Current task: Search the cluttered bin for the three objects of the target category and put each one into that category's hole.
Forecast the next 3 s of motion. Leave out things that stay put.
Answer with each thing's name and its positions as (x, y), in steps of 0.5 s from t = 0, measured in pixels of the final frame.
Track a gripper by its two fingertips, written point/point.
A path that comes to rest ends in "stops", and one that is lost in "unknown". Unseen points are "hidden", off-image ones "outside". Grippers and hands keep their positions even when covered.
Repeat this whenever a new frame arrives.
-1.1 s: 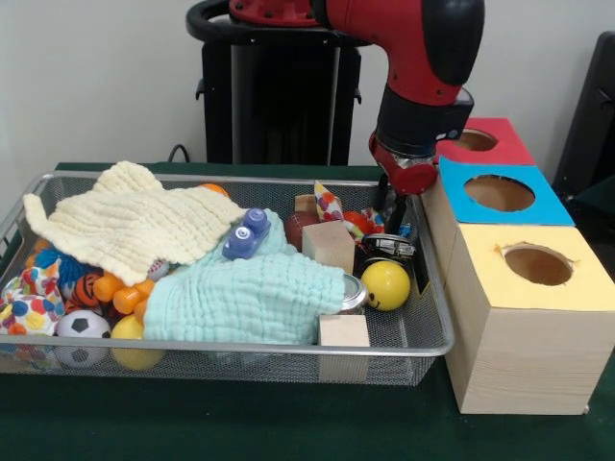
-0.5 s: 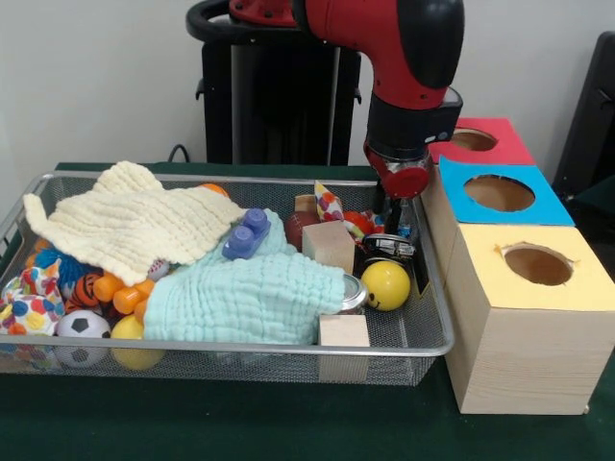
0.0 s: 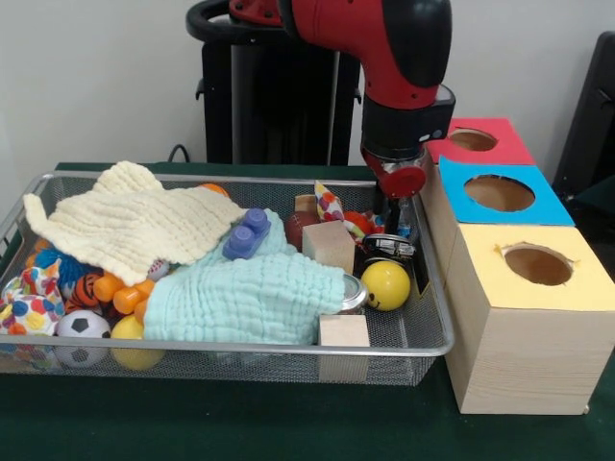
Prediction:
gripper: (384, 228)/(374, 210) (385, 235)/(373, 219) (387, 237)/(375, 223) (388, 237)/(375, 225) (387, 238)/(374, 228) (382, 243)/(382, 243) (381, 253)/(381, 253)

